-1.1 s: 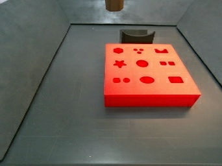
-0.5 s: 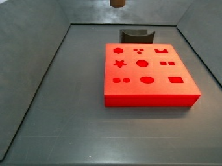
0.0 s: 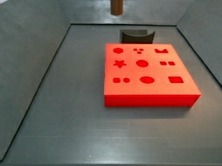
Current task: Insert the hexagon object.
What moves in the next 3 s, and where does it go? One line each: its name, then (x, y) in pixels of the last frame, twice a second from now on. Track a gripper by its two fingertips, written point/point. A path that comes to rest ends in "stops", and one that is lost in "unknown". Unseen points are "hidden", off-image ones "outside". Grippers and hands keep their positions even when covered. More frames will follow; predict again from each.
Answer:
brown hexagonal peg: (117, 1) (125, 9) (123, 21) (121, 26) (119, 32) (119, 36) (119, 39)
gripper: outside (131, 2)/(119, 4) (129, 14)/(117, 17) (127, 20)/(115, 23) (123, 26)/(113, 29) (124, 30)/(114, 33) (123, 36)/(113, 39)

